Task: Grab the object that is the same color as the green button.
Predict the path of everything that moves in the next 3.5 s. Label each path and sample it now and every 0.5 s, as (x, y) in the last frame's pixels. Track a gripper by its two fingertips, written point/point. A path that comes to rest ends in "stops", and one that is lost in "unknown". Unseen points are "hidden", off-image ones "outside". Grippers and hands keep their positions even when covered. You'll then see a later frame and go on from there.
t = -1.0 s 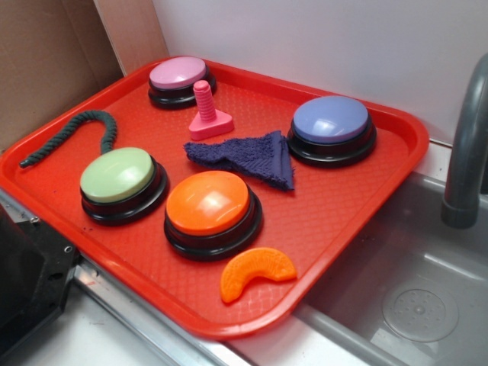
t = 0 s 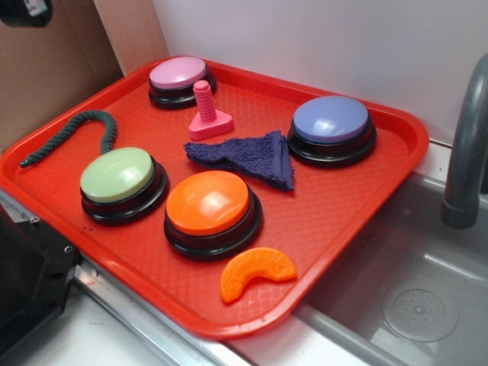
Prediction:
dark green rope: (75, 135) (75, 135) (75, 135) (75, 135) (75, 135) (75, 135) (76, 135) (73, 145)
black robot gripper: (0, 17)/(30, 23) (50, 63)/(93, 69) (88, 96)/(133, 104) (96, 119)/(138, 135) (75, 124)/(116, 140) (90, 142)/(122, 152) (98, 141)/(124, 151) (96, 148)/(111, 155)

